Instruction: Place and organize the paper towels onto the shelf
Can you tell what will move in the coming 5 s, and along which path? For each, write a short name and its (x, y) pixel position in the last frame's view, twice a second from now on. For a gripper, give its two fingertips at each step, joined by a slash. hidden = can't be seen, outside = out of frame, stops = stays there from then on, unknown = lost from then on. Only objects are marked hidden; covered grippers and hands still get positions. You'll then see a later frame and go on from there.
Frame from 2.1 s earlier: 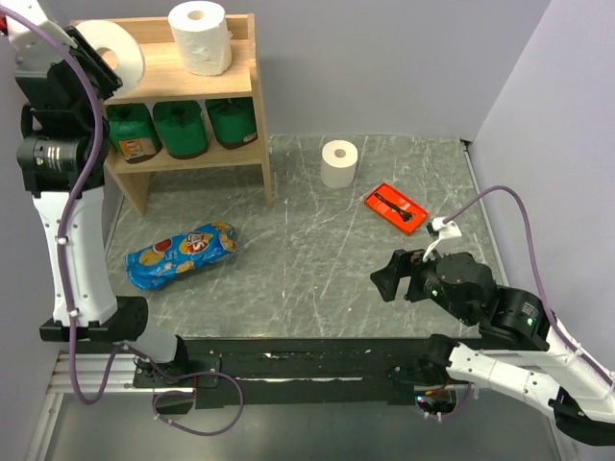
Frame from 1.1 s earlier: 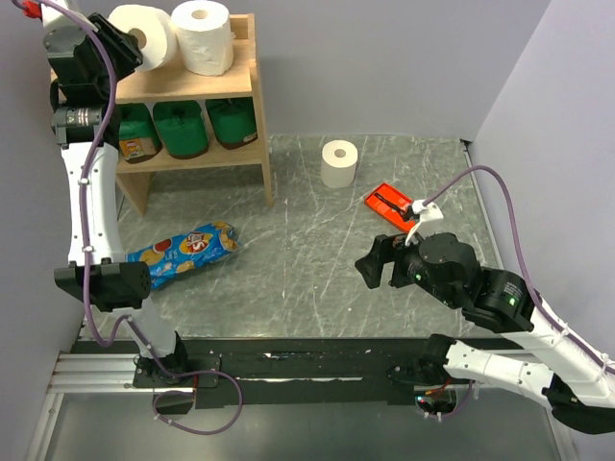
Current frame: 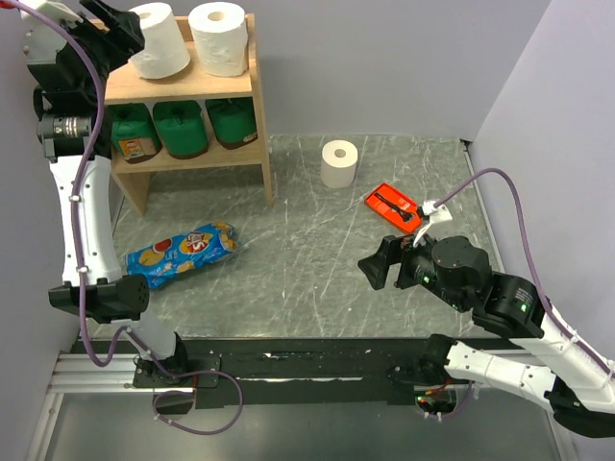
white paper towel roll: (338, 163) (338, 163) (338, 163) (338, 163) (338, 163) (338, 163) (338, 163) (331, 182) (311, 227) (299, 261) (300, 262)
robot's left gripper: (105, 30)/(134, 14) (114, 71)/(146, 55) (156, 195)/(191, 198) (194, 238)/(219, 241) (197, 237)/(221, 241) (195, 237)/(220, 241) (195, 237)/(220, 241) (195, 237)/(220, 241) (192, 242)/(217, 236) (226, 251)/(254, 247) (267, 240)/(296, 238)
robot's right gripper: (360, 261)/(392, 253) (348, 248)/(382, 238) (341, 183)/(376, 185) (349, 150)/(377, 161) (348, 140)/(372, 150) (341, 145)/(362, 156) (343, 153)/(356, 160) (337, 168)/(350, 174) (303, 242)/(317, 241) (301, 247)/(329, 245) (339, 249)/(368, 247)

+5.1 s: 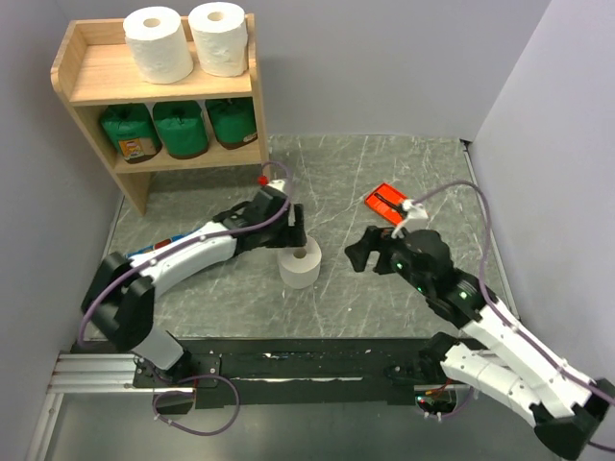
white paper towel roll: (300, 262) (300, 262) (300, 262) (300, 261) (295, 259) (242, 208) (163, 139) (115, 103) (88, 82) (96, 64) (100, 51)
robot's left gripper: (275, 240)/(304, 240) (272, 242)/(303, 242) (271, 248)/(298, 249) (275, 252)/(295, 253) (278, 252)/(291, 253) (226, 204)/(242, 202) (113, 136)/(134, 128) (82, 107)/(104, 97) (58, 89)/(77, 79) (60, 70)/(79, 59) (67, 58)/(87, 46)
robot's right gripper: (347, 249)/(377, 246) (358, 254)/(390, 251) (356, 255)/(387, 252) (355, 256)/(386, 252) (358, 255)/(390, 252) (369, 245)/(402, 242) (369, 252)/(402, 247) (372, 249)/(405, 244) (373, 248)/(407, 243) (368, 244)/(402, 240) (369, 238)/(403, 235)

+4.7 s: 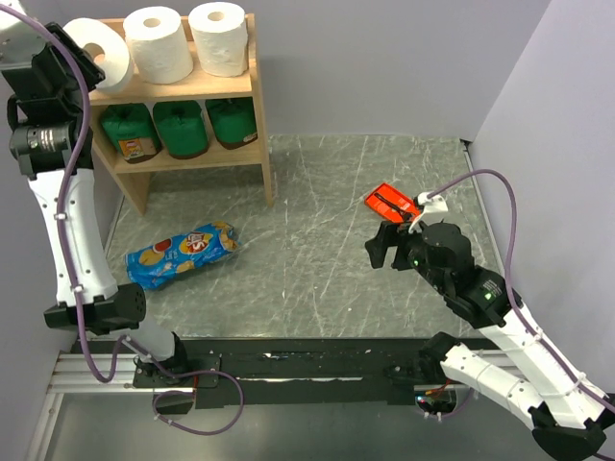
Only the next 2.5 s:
robot's left gripper: (66, 62)/(84, 53) (54, 43)/(85, 26) (79, 73)/(119, 57) (174, 180)/(203, 185) (214, 223)/(235, 228) (216, 223)/(237, 229)
robot's right gripper: (369, 242)/(402, 238) (370, 237)/(404, 233) (372, 238)/(406, 235) (376, 246)/(409, 244) (368, 252)/(397, 252) (365, 247)/(393, 246)

